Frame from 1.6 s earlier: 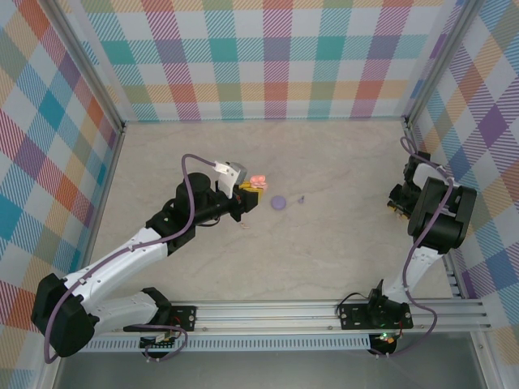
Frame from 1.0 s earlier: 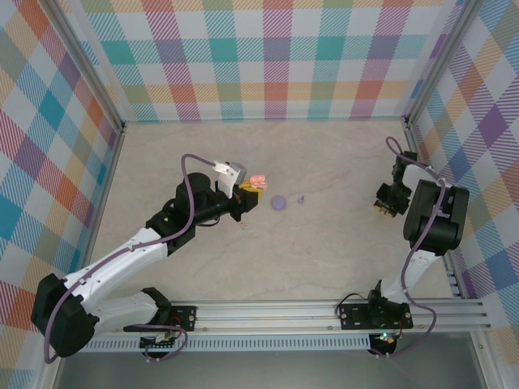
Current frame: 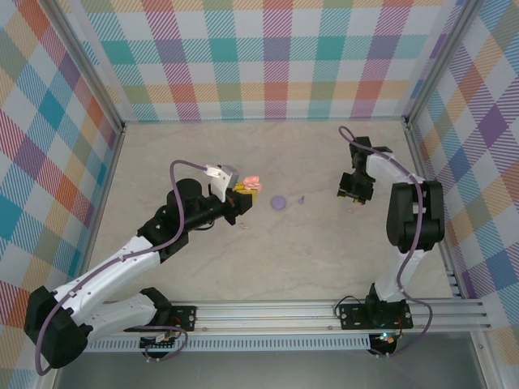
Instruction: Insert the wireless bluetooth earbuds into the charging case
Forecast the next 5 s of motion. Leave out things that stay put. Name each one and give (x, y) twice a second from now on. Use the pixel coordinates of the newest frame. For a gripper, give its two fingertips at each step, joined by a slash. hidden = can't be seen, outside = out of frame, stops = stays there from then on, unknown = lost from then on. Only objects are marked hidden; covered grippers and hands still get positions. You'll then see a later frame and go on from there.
pink earbud: (352, 210) (351, 211) (350, 211) (341, 211) (308, 217) (305, 213) (305, 213) (305, 213) (305, 213) (303, 215) (303, 218)
robot's right gripper: (344, 198)/(354, 201) (345, 210)/(358, 215) (346, 212)/(356, 215) (336, 210)/(342, 210) (303, 220)/(311, 218) (305, 207)/(312, 206) (311, 209)/(316, 209) (295, 214)/(300, 213) (288, 214)/(294, 213) (293, 211)/(294, 211) (296, 215)/(298, 215)

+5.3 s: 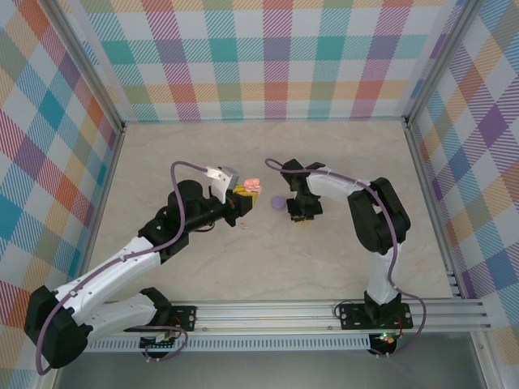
pink charging case: (252, 186) (252, 186) (252, 186) (252, 186) (252, 186) (252, 186) (255, 192) (259, 195) (266, 193) (272, 191) (270, 191)
pink earbud: (305, 221) (307, 221) (307, 221) (306, 221) (306, 221) (307, 221) (302, 216) (294, 208) (285, 198) (276, 188) (273, 188)
robot's left gripper: (252, 192)/(255, 195) (252, 192)/(255, 195) (252, 192)/(255, 195) (252, 192)/(255, 195) (252, 192)/(255, 195) (252, 192)/(255, 195) (254, 199)/(258, 201) (258, 203)/(262, 205) (271, 196)/(274, 199) stops
robot's right gripper: (300, 220)/(302, 220) (301, 214)/(311, 213) (301, 219)/(312, 218) (303, 219)/(311, 218) (303, 219)/(310, 219) (304, 219)/(308, 219) (303, 218)/(306, 219) (293, 193)/(295, 194) (287, 181)/(289, 181) (276, 182)/(278, 181) (271, 183)/(273, 182)

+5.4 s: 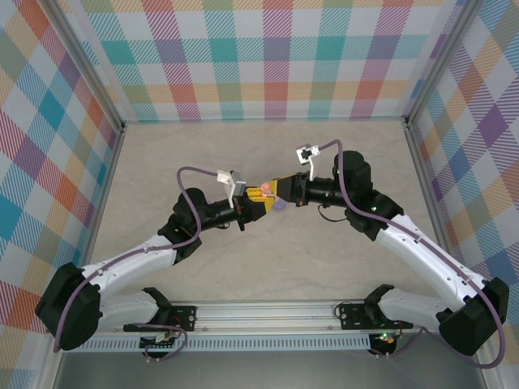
pink charging case: (268, 190) (267, 191) (266, 191) (267, 193) (267, 195) (268, 196) (268, 196) (268, 196) (261, 194) (249, 191) (237, 196)
pink earbud: (270, 189) (268, 189) (267, 190) hidden hidden hidden hidden (266, 197) (258, 195) (245, 192) (233, 197)
robot's left gripper: (271, 195)/(273, 199) (269, 195)/(272, 199) (269, 196)/(271, 200) (270, 199)/(272, 203) (270, 201)/(272, 205) (272, 201)/(273, 205) (270, 200)/(272, 204) (270, 201)/(272, 206) (268, 200)/(270, 204) (248, 194)/(251, 198) (236, 200)/(239, 204)
robot's right gripper: (270, 185)/(273, 183) (268, 187)/(271, 186) (266, 190)/(272, 187) (260, 195)/(269, 189) (260, 199)/(272, 190) (261, 194)/(273, 184) (276, 186)/(280, 183) (273, 192)/(276, 190) (271, 194)/(278, 189) (286, 189)/(298, 187) (253, 211)/(264, 207)

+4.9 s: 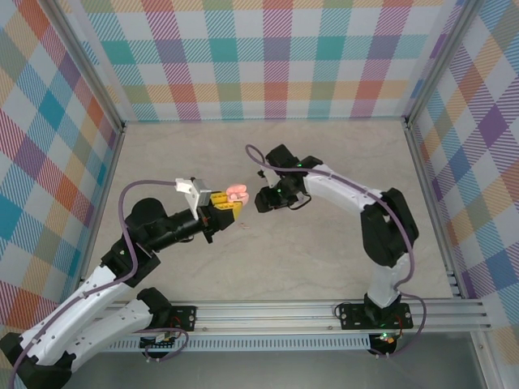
pink earbud: (243, 225) (243, 225) (243, 225) (243, 225) (247, 225) (251, 225) (253, 224) (254, 224) (256, 224) (264, 211) (273, 196)
robot's right gripper: (260, 209)/(271, 206) (239, 224)/(249, 219) (238, 228)/(248, 221) (247, 221)/(256, 216) (245, 225)/(253, 220) (248, 225)/(254, 222) (248, 226)/(254, 222) (247, 226)/(254, 223) (251, 223)/(254, 222) (268, 219)/(270, 219) (274, 195)/(276, 195)

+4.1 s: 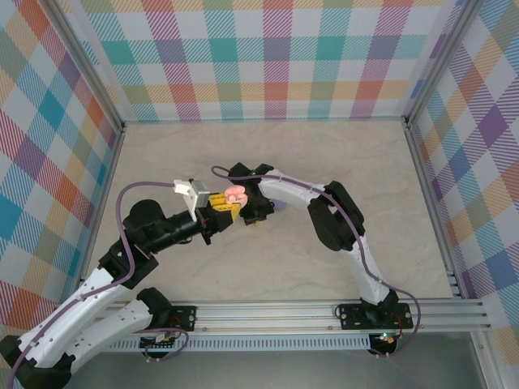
pink charging case: (236, 197) (241, 195) (247, 193) (252, 192) stops
pink earbud: (232, 198) (238, 196) (244, 194) (249, 193) (254, 194) stops
pink earbud: (256, 224) (266, 208) (275, 192) (279, 181) (265, 188) (261, 190) (260, 190) stops
robot's left gripper: (236, 201)/(239, 205) (234, 195)/(238, 198) (238, 197)/(242, 199) (253, 198)/(256, 201) (259, 198)/(262, 202) (261, 199)/(263, 203) (261, 198)/(263, 202) (259, 197)/(261, 200) (258, 196)/(260, 200) (258, 196)/(260, 200) (259, 200)/(262, 204)
robot's right gripper: (252, 223)/(255, 222) (272, 216)/(274, 216) (275, 190)/(278, 190) (280, 183)/(282, 181) (266, 191)/(267, 189) (261, 191)/(263, 189) (262, 189)/(264, 187) (260, 189)/(262, 187) (257, 191)/(261, 187) (256, 193)/(262, 187) (254, 198)/(263, 190)

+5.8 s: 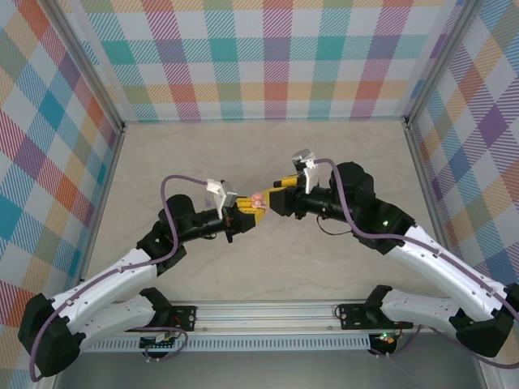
pink charging case: (259, 201) (255, 199) (260, 199) (265, 199) (268, 194) (266, 184) (265, 174) hidden hidden hidden hidden
pink earbud: (263, 202) (260, 200) (265, 200) (270, 199) (273, 199) hidden hidden hidden hidden hidden hidden
robot's left gripper: (261, 207)/(263, 211) (256, 203)/(258, 208) (263, 203)/(265, 208) (267, 204)/(268, 208) (270, 203)/(271, 208) (270, 203)/(272, 207) (262, 172)/(266, 172) (265, 180)/(269, 179) (261, 183)/(265, 182) (250, 184)/(265, 182) (266, 187)/(273, 186)
robot's right gripper: (264, 193)/(274, 185) (270, 192)/(273, 191) (272, 194)/(274, 192) (275, 194)/(277, 193) (278, 194)/(280, 192) (291, 183)/(294, 181) (298, 188)/(304, 186) (297, 195)/(302, 193) (295, 199)/(301, 196) (295, 199)/(305, 198) (292, 205)/(296, 206)

